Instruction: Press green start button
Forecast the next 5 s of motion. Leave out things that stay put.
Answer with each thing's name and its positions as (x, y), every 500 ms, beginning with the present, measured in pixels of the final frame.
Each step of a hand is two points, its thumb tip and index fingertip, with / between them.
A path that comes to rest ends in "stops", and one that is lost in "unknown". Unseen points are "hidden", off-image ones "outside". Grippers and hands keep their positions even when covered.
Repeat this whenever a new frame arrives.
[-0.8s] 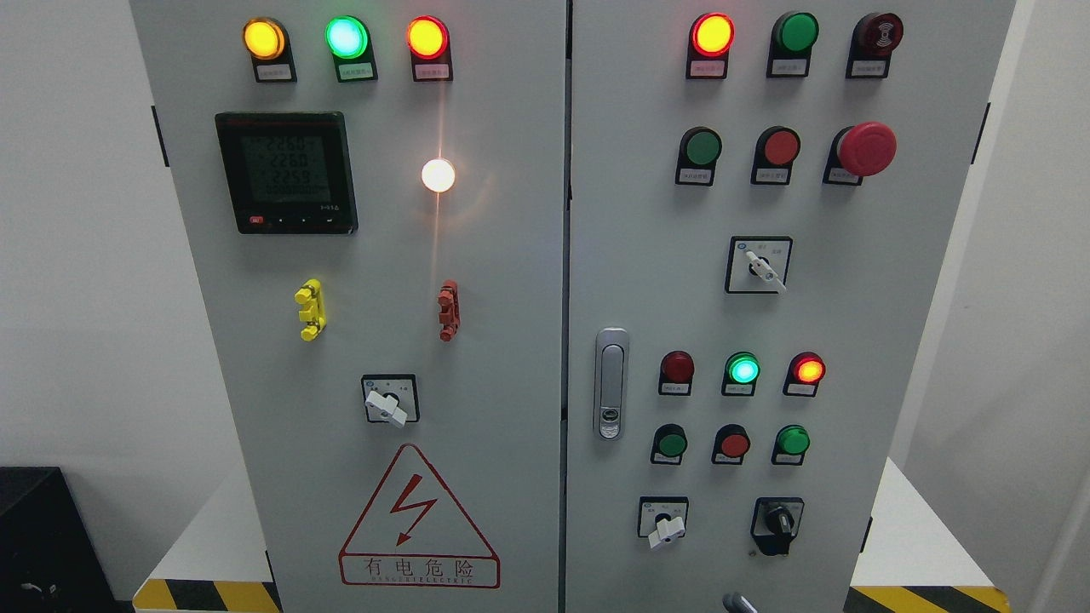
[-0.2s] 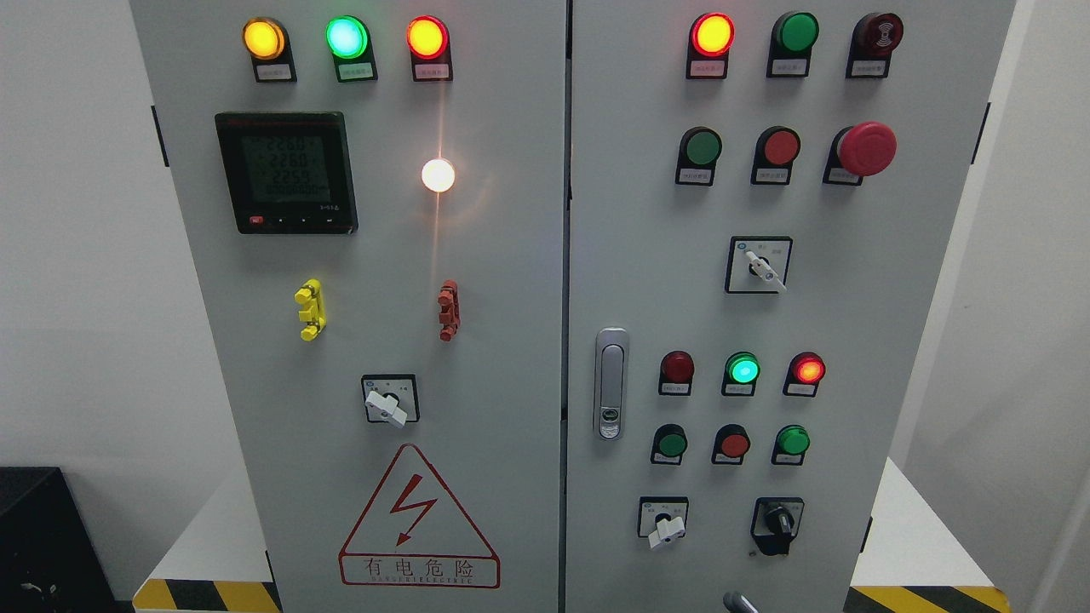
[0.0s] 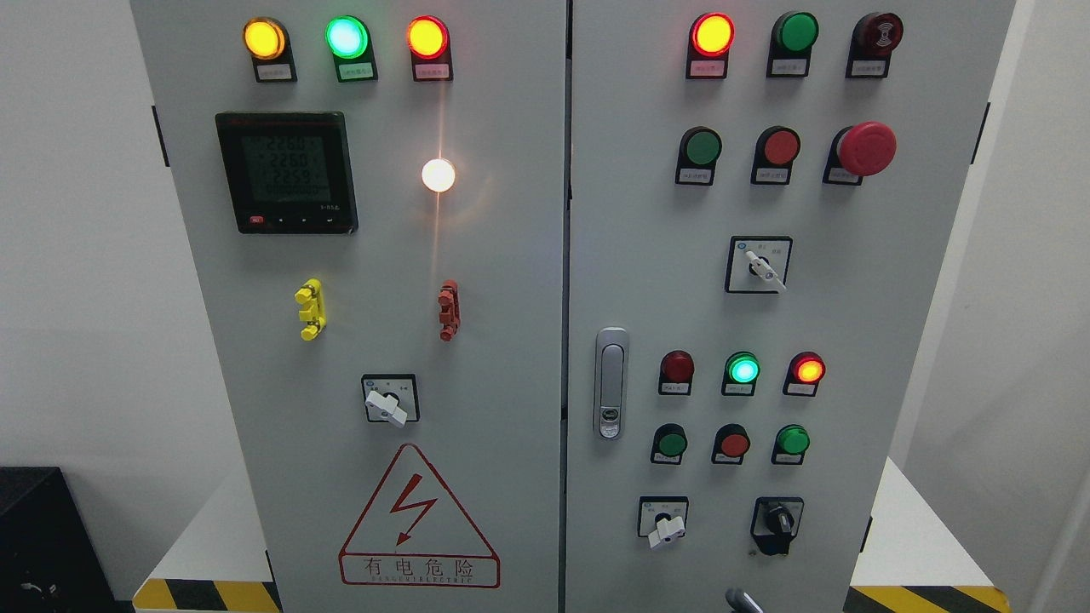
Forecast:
five-fingered robot hand: (715, 611)/(732, 594) (712, 611)/(768, 576) (706, 611)/(762, 550) (700, 611)/(756, 523) (689, 609)/(749, 499) (680, 593)/(738, 485) (665, 578)/(718, 471) (649, 563)/(696, 458) (638, 552)/(681, 450) (632, 545)/(674, 445) (630, 542)/(672, 444)

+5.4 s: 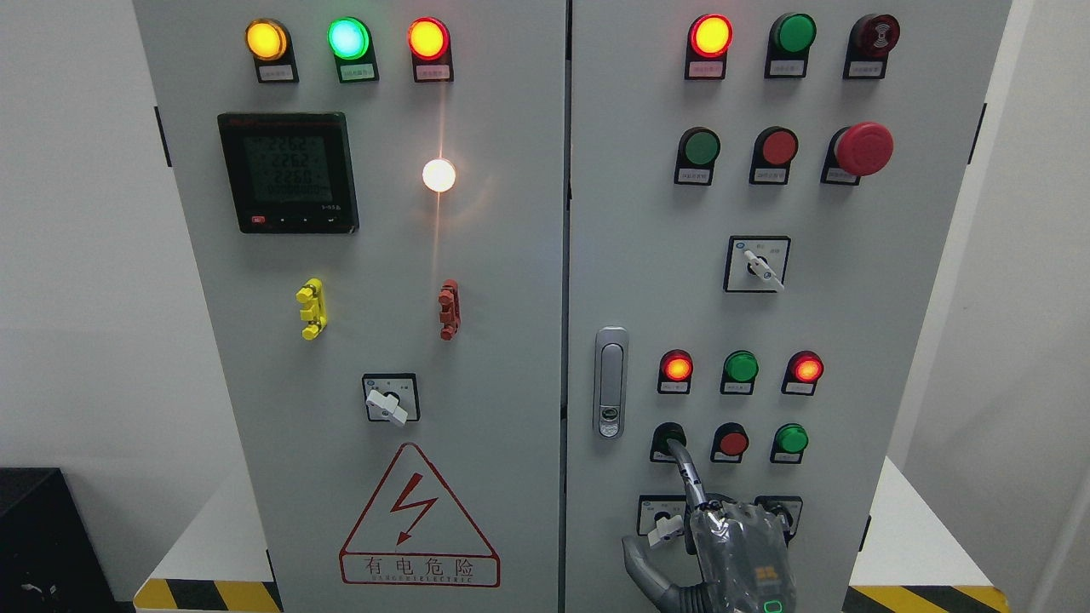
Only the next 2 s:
five-fingered robot hand: (628, 540)/(671, 443) (638, 552)/(680, 454) (647, 563)/(690, 465) (670, 594)/(718, 494) (704, 611)/(755, 527)

